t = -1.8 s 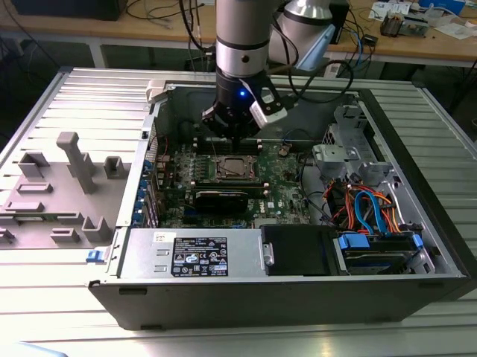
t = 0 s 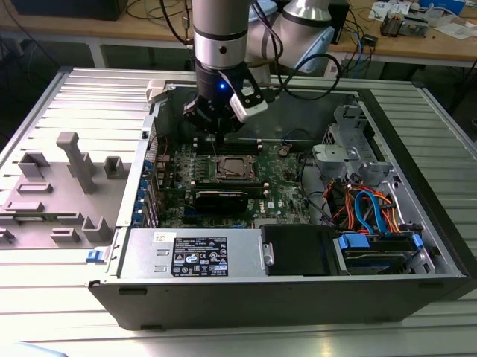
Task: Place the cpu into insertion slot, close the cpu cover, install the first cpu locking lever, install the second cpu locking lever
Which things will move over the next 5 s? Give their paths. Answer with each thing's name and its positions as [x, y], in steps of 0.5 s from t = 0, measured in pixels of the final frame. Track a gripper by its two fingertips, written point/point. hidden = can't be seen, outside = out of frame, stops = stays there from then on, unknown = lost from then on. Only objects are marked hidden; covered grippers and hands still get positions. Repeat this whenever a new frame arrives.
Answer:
metal cpu locking lever: [214, 149] [214, 149] [214, 149] [214, 149] [214, 149] [214, 149] [214, 149] [214, 149] [216, 149] [221, 150] [226, 150]
gripper: [218, 147]/[218, 147] [209, 147]/[209, 147] [204, 145]/[204, 145] [201, 141]/[201, 141] [201, 140]/[200, 140] [201, 138]/[200, 138] [201, 135]/[201, 135] [201, 136]/[201, 136] [205, 136]/[205, 136] [212, 136]/[212, 136] [222, 137]/[222, 137]

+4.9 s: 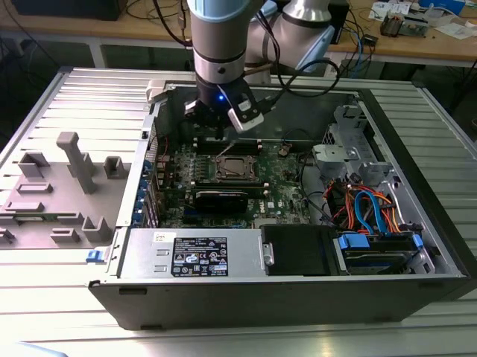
gripper: [221, 137]/[220, 137] [223, 138]/[223, 138] [224, 140]/[224, 140] [225, 141]/[225, 141] [225, 142]/[225, 142] [225, 141]/[225, 141] [228, 141]/[228, 141] stops

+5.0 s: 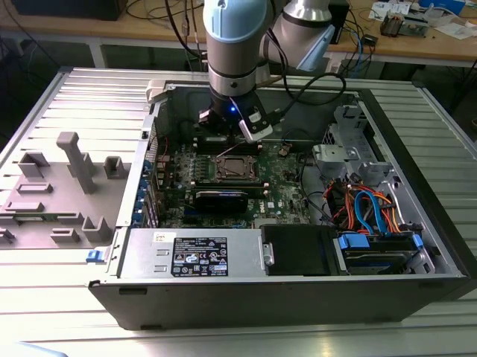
gripper: [231, 143]/[231, 143] [232, 144]/[231, 144] [232, 144]/[231, 144] [233, 145]/[233, 145] [233, 145]/[233, 145] [234, 147]/[233, 147] [236, 148]/[236, 148] [237, 150]/[237, 150] stops

